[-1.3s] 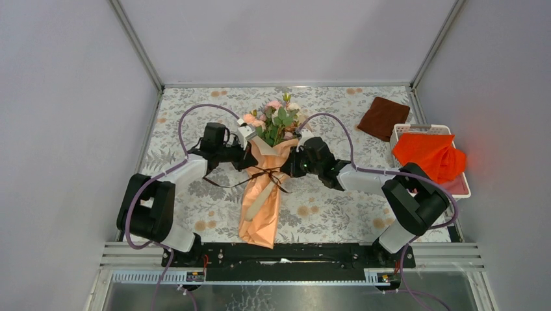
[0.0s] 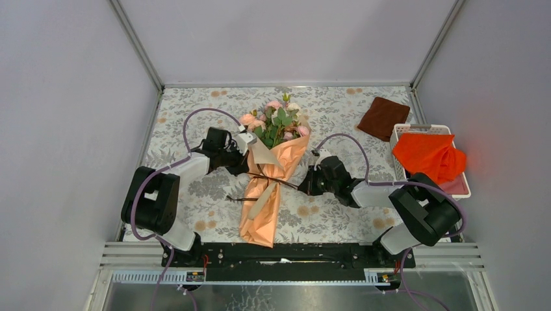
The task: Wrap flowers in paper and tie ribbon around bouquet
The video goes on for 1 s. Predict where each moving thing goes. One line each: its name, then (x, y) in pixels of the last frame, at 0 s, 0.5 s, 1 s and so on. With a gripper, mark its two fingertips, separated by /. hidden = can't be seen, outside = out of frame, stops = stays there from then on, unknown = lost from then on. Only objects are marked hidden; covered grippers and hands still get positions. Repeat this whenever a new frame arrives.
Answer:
robot's left gripper: (248, 169)/(248, 169) (248, 172)/(248, 172) (259, 188)/(259, 190)

